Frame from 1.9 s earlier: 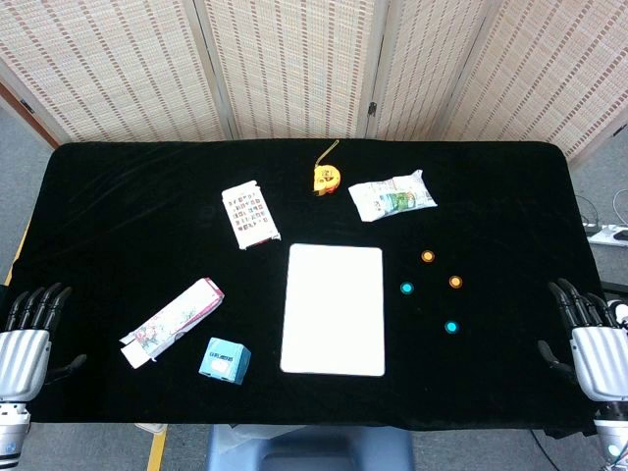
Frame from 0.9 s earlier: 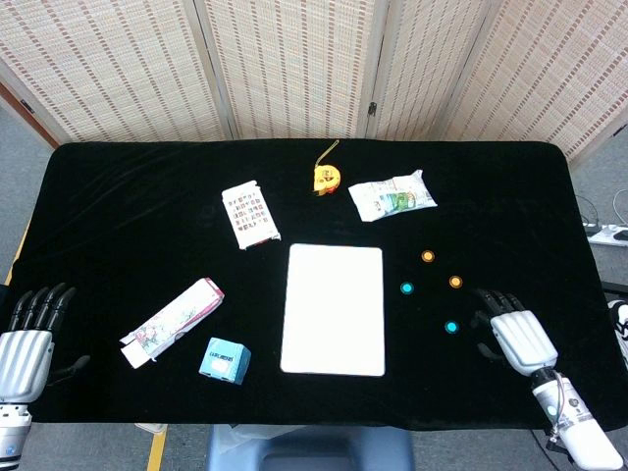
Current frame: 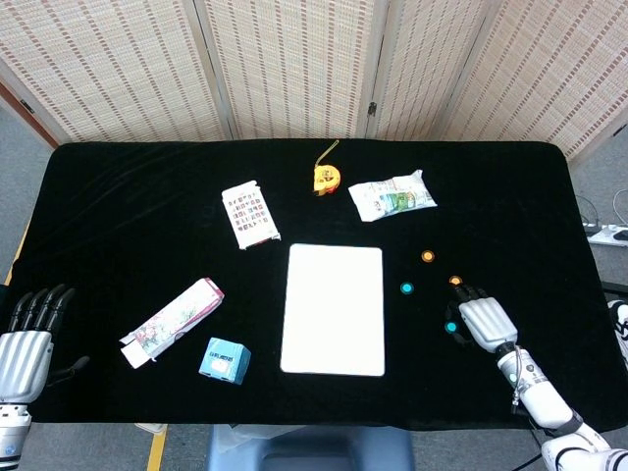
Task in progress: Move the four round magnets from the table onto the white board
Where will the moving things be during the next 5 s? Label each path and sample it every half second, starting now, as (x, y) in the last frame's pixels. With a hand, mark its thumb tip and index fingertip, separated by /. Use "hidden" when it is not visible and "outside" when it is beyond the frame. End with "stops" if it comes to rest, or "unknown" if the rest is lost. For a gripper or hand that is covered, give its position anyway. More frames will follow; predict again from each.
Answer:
teal round magnet: (451, 327) (451, 327) (419, 325) (354, 337) (332, 344) stops
teal round magnet: (406, 287) (406, 287) (406, 287) (406, 287) (406, 287) hidden (406, 287) (406, 287) (404, 288) (400, 293) (369, 334)
right robot hand: (453, 334)/(447, 320) (454, 334)/(449, 322) (422, 332)/(415, 320) (360, 343)/(346, 328) (341, 346)/(315, 322) (383, 316)/(366, 290) (406, 299)/(396, 279) (408, 295)/(402, 280) (406, 295)/(401, 282) (403, 300)/(396, 287) (375, 341)/(363, 328)

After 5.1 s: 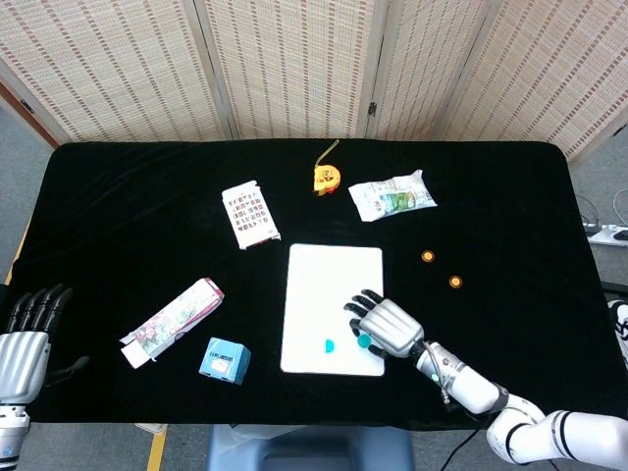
teal round magnet: (364, 340) (354, 348) (348, 348) stops
orange round magnet: (455, 282) (455, 282) (455, 282) (455, 282) (455, 282) (455, 281) (454, 280) (443, 283) (381, 299) (337, 310) (329, 310)
right robot hand: (370, 347)/(357, 335) (360, 355)/(347, 342) (357, 352)/(341, 337) (390, 318)/(374, 293) (453, 294)/(446, 273) (456, 290)/(451, 272) (455, 287)/(451, 273) (444, 290)/(439, 277) (383, 307)/(375, 294) (340, 318)/(328, 303) (333, 317)/(315, 295)

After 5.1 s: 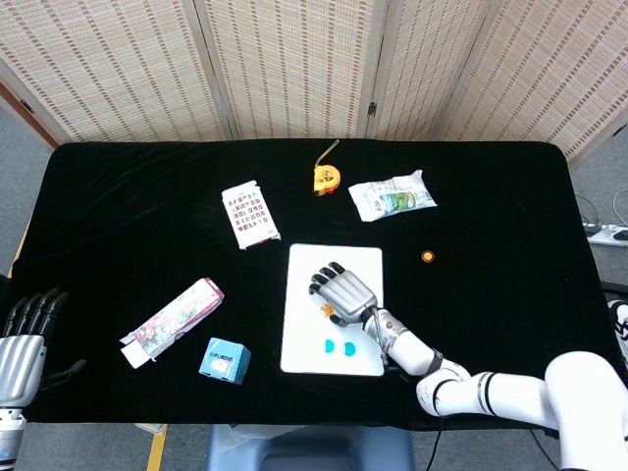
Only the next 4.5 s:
orange round magnet: (428, 256) hidden (428, 256) (428, 256) (426, 256) (415, 263) (373, 290) (347, 308) stops
right robot hand: (332, 317)/(311, 292) (394, 272)/(382, 247) (430, 268)/(424, 247) (430, 265)/(426, 249) (427, 263)/(424, 250) (417, 270)/(412, 257) (376, 299)/(368, 285) (351, 317)/(341, 304) (349, 319)/(336, 302) (365, 303)/(349, 277)

